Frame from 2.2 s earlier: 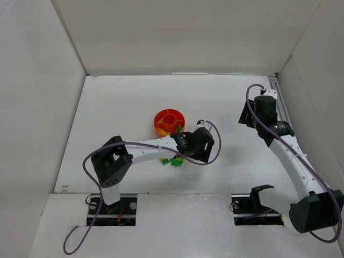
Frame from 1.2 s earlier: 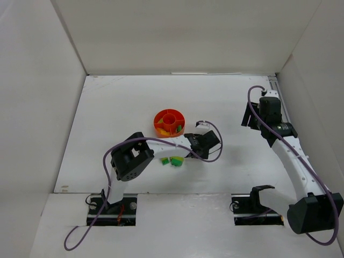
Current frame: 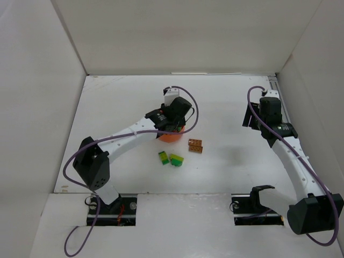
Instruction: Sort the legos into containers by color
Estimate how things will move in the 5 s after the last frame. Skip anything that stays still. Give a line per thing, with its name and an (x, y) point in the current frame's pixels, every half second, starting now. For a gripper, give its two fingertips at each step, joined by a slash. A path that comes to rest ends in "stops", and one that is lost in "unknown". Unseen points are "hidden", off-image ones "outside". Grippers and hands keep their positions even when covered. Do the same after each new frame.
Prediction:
robot's left gripper: (174, 119)/(180, 119) (165, 117)/(173, 116) (158, 120)/(177, 117) (154, 120)/(174, 116) (150, 128)/(170, 124) (148, 133)/(167, 129) (145, 134)/(165, 130) (143, 134)/(163, 130) (141, 134)/(161, 129) stops
robot's right gripper: (247, 119)/(262, 122) (248, 120)/(263, 123) (245, 121)/(260, 122) (229, 124)/(243, 122) (205, 138)/(219, 135) (190, 140)/(206, 139) (189, 141)/(203, 142) (193, 140)/(205, 141) (186, 110)/(199, 111) (176, 108)/(189, 110) (173, 108)/(186, 110)

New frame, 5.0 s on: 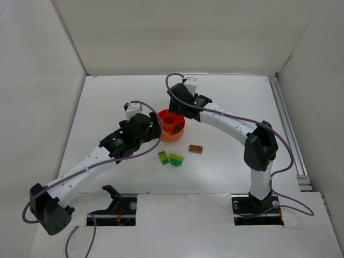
robot's left gripper: (140, 133)/(160, 128) (140, 133)/(160, 128) (140, 133)/(160, 128) (140, 133)/(160, 128) (141, 133)/(161, 129) (184, 145)/(200, 159) (196, 142)/(204, 160) (195, 142)/(200, 158) (195, 142)/(201, 155) (196, 144)/(199, 149) (193, 106)/(198, 110)
robot's right gripper: (174, 108)/(186, 110) (172, 110)/(185, 111) (170, 110)/(183, 112) (169, 111)/(184, 113) (172, 107)/(189, 110) (223, 109)/(242, 112) (240, 114)/(260, 116) (244, 114)/(264, 117) (245, 116)/(265, 119) stops

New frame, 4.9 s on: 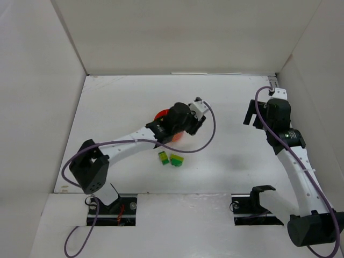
flat brown lego plate: hidden (183, 110) hidden (180, 81) (180, 81) (180, 81) hidden hidden (181, 76) stops
robot's left gripper: (197, 119)/(201, 123) (179, 99)/(184, 102) (173, 89)/(189, 96) (162, 76)/(177, 79) (149, 88)/(165, 89) (141, 85)/(158, 84) (140, 86)/(157, 86) (140, 88)/(157, 88) (138, 89)/(154, 88) stops
robot's right gripper: (248, 115)/(267, 119) (250, 115)/(270, 119) (247, 115)/(267, 118) (230, 97)/(247, 96) (185, 77)/(199, 71) (170, 78)/(184, 75) (170, 76)/(182, 78) (169, 70)/(181, 72) (171, 71)/(182, 75) (171, 75)/(182, 80) (173, 75)/(184, 80)

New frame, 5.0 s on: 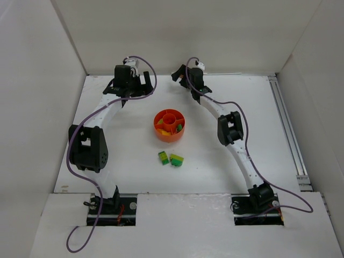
flat brown lego plate: (182, 77) (182, 74) (182, 73) (182, 76) hidden (205, 94) (205, 94) (205, 94) (205, 94) hidden hidden
robot's right gripper: (173, 75)/(184, 81) (174, 70)/(185, 75) (175, 67)/(186, 72) (174, 71)/(184, 77) (183, 83)/(196, 87) (201, 98)/(217, 99) (199, 88)/(214, 88) (200, 92)/(214, 91) (199, 94)/(211, 92) (201, 97)/(212, 96) (185, 89)/(195, 83)

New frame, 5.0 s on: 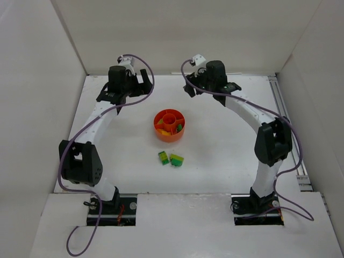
flat brown lego plate: hidden (173, 104) (176, 112) hidden hidden hidden (198, 114) (198, 114) hidden (191, 112) (182, 104)
robot's left gripper: (135, 88)/(153, 86) (134, 91)/(152, 88) (136, 92)/(153, 90) (136, 93)/(154, 91) (136, 93)/(153, 90) (136, 93)/(153, 90) (136, 93)/(154, 91) (138, 93)/(155, 91) (138, 96)/(156, 94) stops
robot's right gripper: (185, 90)/(195, 83) (170, 109)/(175, 99) (174, 117)/(176, 108) (182, 113)/(186, 103) (177, 112)/(183, 101) (179, 117)/(184, 103) (177, 110)/(178, 101) (193, 112)/(198, 102) (198, 119)/(202, 109) (196, 116)/(198, 112) (185, 102)/(187, 97)

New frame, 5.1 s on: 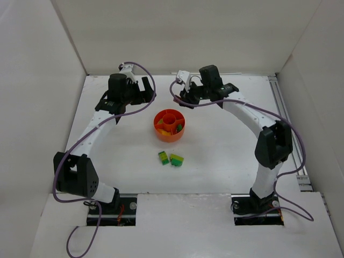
flat brown lego plate: (177, 100) (171, 109) (170, 111) (171, 112) (174, 113) stops
small lime and green lego stack: (163, 157) (163, 157) (163, 157) (163, 157) (163, 157) (163, 157) (163, 157) (163, 157) (163, 157) hidden (193, 129)
robot's left gripper: (138, 96)/(156, 94) (138, 96)/(155, 94) (138, 96)/(155, 94) (138, 97)/(156, 95) (138, 100)/(155, 98) (141, 135)/(158, 130) (157, 165)/(170, 159) (158, 160)/(167, 154) (161, 160)/(166, 156) (167, 148)/(172, 146) (187, 127)/(190, 131)
robot's right gripper: (180, 104)/(182, 99) (173, 113)/(175, 109) (173, 115)/(176, 107) (173, 117)/(177, 109) (178, 116)/(184, 107) (203, 112)/(218, 103) (217, 122)/(235, 116) (221, 123)/(239, 118) (221, 125)/(239, 120) (216, 126)/(232, 119) (208, 132)/(211, 115)

